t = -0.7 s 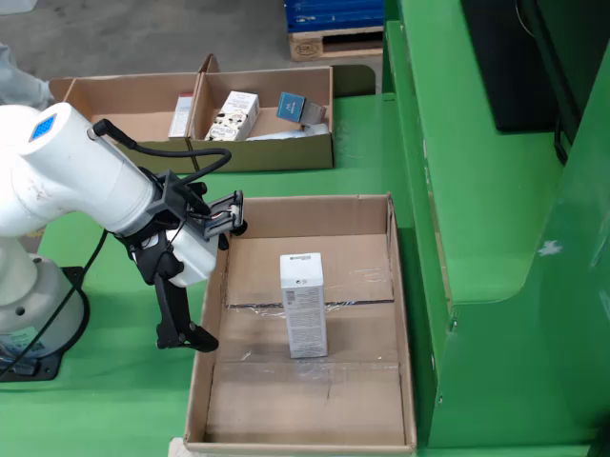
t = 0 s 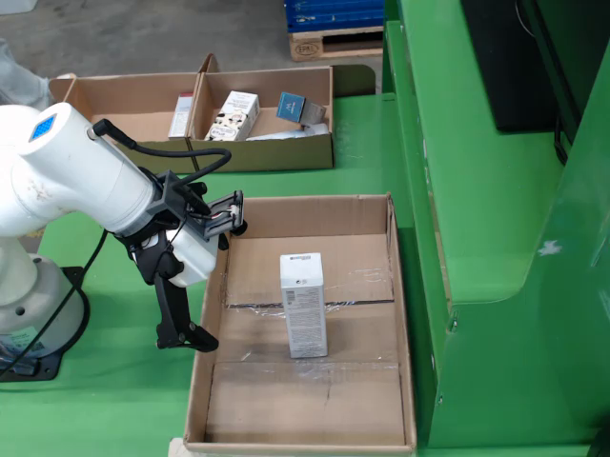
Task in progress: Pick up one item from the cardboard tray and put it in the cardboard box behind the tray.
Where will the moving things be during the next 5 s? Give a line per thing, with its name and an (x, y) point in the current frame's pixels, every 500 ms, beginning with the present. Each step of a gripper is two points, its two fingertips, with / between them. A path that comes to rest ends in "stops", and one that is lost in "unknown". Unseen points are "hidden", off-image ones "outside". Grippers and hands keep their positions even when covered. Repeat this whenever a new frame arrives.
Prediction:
robot's right gripper: (225, 251)/(216, 339) (225, 251)/(216, 339) (225, 251)/(216, 339) (225, 251)/(216, 339) (225, 251)/(216, 339) (225, 251)/(216, 339) (224, 251)/(217, 339) (223, 247)/(218, 334) (220, 241)/(218, 325) (226, 238)/(225, 322) (230, 238)/(232, 323)

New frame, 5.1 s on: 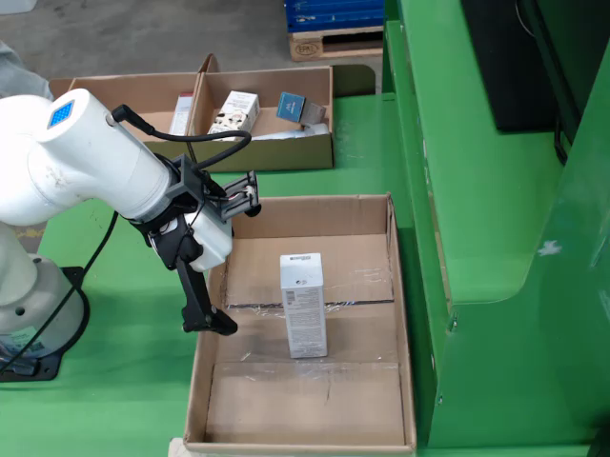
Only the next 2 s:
robot's right gripper: (231, 238)/(234, 323) (237, 236)/(244, 321) (239, 236)/(247, 320) (242, 232)/(252, 315) (246, 222)/(259, 303)

